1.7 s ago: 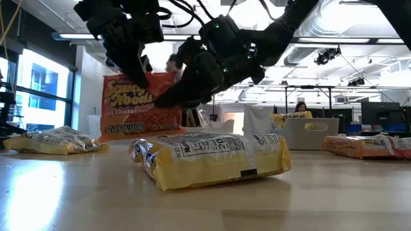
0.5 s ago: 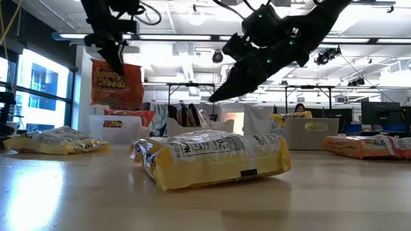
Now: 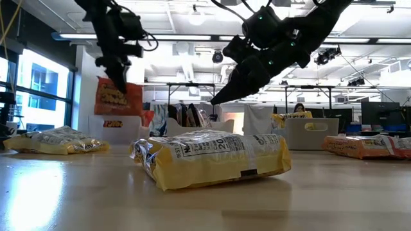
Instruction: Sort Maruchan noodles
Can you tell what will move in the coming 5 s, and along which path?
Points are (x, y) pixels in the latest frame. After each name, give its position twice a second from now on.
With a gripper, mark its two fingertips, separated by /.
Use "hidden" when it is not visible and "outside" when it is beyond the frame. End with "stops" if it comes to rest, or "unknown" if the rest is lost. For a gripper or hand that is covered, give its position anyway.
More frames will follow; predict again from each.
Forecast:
orange Saucy Noods packet: (119, 100) (121, 110) (115, 120) (112, 122) stops
robot's left gripper: (125, 92)/(125, 92) (132, 103)/(132, 103) (120, 113)/(119, 113) (121, 110)/(120, 112) (122, 108)/(121, 110) (126, 84)/(128, 85) (159, 56)/(161, 53) (173, 46)/(174, 44) (182, 59)/(183, 57) (183, 64)/(183, 62) (182, 68)/(181, 67)
robot's right gripper: (212, 102)/(212, 102) (213, 104)/(213, 104) (213, 104)/(213, 104) (213, 104)/(213, 104) (213, 104)/(213, 104) (210, 99)/(210, 99) (214, 77)/(214, 77) (212, 71)/(212, 71) (235, 88)/(235, 88) (275, 106)/(277, 109) (216, 117)/(218, 136)

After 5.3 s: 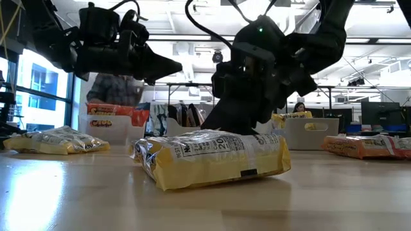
yellow Maruchan ramen packet: (211, 160) (213, 161) (215, 161) (215, 161) (215, 161) (217, 161) (210, 158) (215, 136) (216, 117) (227, 113) (210, 114)
robot's left gripper: (182, 68)/(181, 66) (182, 68)/(181, 66) (182, 71)/(181, 69) (147, 110)/(139, 104) (149, 133)/(125, 131) (155, 150)/(136, 150) (155, 147)/(154, 147) (173, 127)/(173, 127) (187, 77)/(187, 77) (212, 71)/(212, 71) (221, 63)/(221, 63)
robot's right gripper: (205, 129)/(207, 146) (210, 141)/(211, 144) (216, 125)/(216, 125) (235, 98)/(235, 98) (239, 106)/(239, 106) (239, 105)/(239, 105) (241, 92)/(241, 92) (261, 81)/(261, 81) (266, 88)/(266, 88) (263, 73)/(266, 81) (246, 73)/(255, 83)

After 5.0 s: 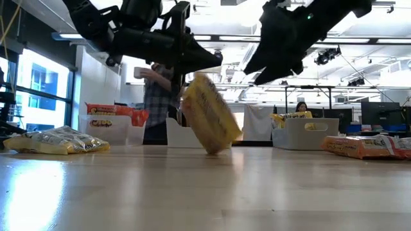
yellow Maruchan ramen packet: (210, 114) (203, 137) (201, 146) (209, 141) (222, 131) (228, 124) (226, 123) (226, 122) (228, 110) (258, 93) (292, 92)
robot's left gripper: (221, 63)/(221, 63) (189, 103)/(189, 101) (164, 138)/(163, 136) (168, 155)/(168, 158) (201, 126)/(201, 126) (218, 104)/(218, 104) (220, 100)/(220, 100) (221, 98)/(221, 98) (216, 80)/(217, 74) (195, 58)/(195, 53) (193, 65)/(194, 61)
robot's right gripper: (246, 73)/(255, 83) (238, 95)/(248, 98) (239, 99)/(247, 98) (239, 99)/(246, 98) (242, 98)/(243, 97) (250, 121)/(240, 108) (235, 125)/(228, 112) (231, 121)/(226, 113) (230, 115)/(227, 111) (254, 82)/(253, 81) (297, 90)/(294, 89)

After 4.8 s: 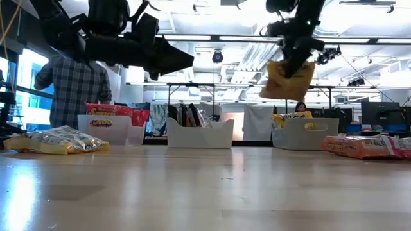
yellow Maruchan ramen packet: (288, 81) (296, 109) (301, 125) (299, 125) (298, 125) (298, 128) stops
orange Saucy Noods packet: (371, 147) (371, 147) (371, 147) (371, 147) (371, 147) (371, 147) (371, 147) (371, 147) (371, 147) (370, 147) (315, 140)
robot's left gripper: (193, 63)/(194, 59) (193, 65)/(194, 62) (192, 67)/(193, 63) (192, 67)/(193, 63) (192, 67)/(193, 63) (192, 67)/(193, 63) (192, 67)/(193, 63) (192, 69)/(193, 65) (193, 80)/(194, 77) (193, 81)/(194, 78) (195, 78)/(196, 74)
robot's right gripper: (287, 77)/(284, 76) (298, 110)/(295, 109) (300, 121)/(297, 120) (298, 126)/(296, 125) (294, 126)/(291, 122) (294, 118)/(291, 114) (298, 100)/(297, 98) (321, 106)/(321, 106) (388, 121)/(378, 120) (392, 150)/(383, 143) (322, 131)/(322, 131)

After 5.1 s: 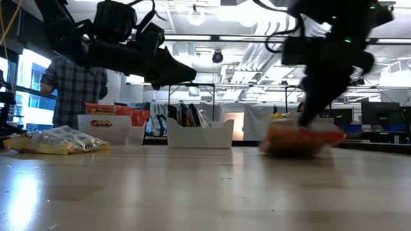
orange Saucy Noods packet: (301, 139) (254, 130) (256, 146) (258, 146) (253, 134) (249, 123) (237, 121) (226, 120) (215, 119) (192, 101) (194, 76)
robot's left gripper: (195, 77)/(196, 74) (202, 88)/(203, 85) (233, 121)/(236, 125) (242, 140)/(244, 144) (240, 134)/(240, 134) (242, 94)/(242, 94) (242, 72)/(242, 72) (235, 53)/(235, 53) (217, 71)/(219, 66) (201, 86)/(200, 81) (195, 87)/(195, 86)
robot's right gripper: (303, 124)/(303, 124) (255, 102)/(255, 102) (255, 104)/(255, 104) (270, 103)/(270, 103) (310, 135)/(302, 129) (283, 125)/(277, 116) (257, 119)/(256, 118) (242, 112)/(242, 113) (222, 113)/(222, 115) (199, 92)/(199, 94) (200, 85)/(202, 88)

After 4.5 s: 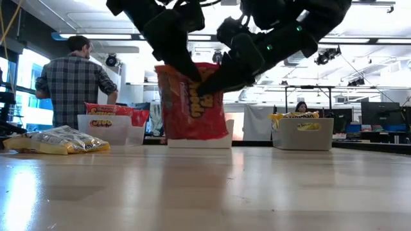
orange Saucy Noods packet: (192, 101) (194, 76) (197, 51) (199, 32) (199, 22) (199, 15) (198, 20) (201, 29) (214, 57) (227, 85) (237, 107)
robot's left gripper: (201, 86)/(200, 81) (195, 87)/(195, 86) (190, 83)/(191, 81) (195, 13)/(196, 7) (195, 6)/(195, 0) (194, 0)/outside (195, 10)/(196, 1) (194, 35)/(196, 26) (188, 68)/(192, 63) (179, 112)/(183, 108) (196, 80)/(201, 74)
robot's right gripper: (199, 92)/(199, 94) (200, 85)/(202, 88) (243, 67)/(242, 76) (235, 27)/(233, 43) outside/(223, 17) outside/(221, 7) (222, 4)/(221, 12) (220, 20)/(219, 27) (229, 59)/(228, 62) (252, 93)/(251, 95) (253, 97)/(251, 98)

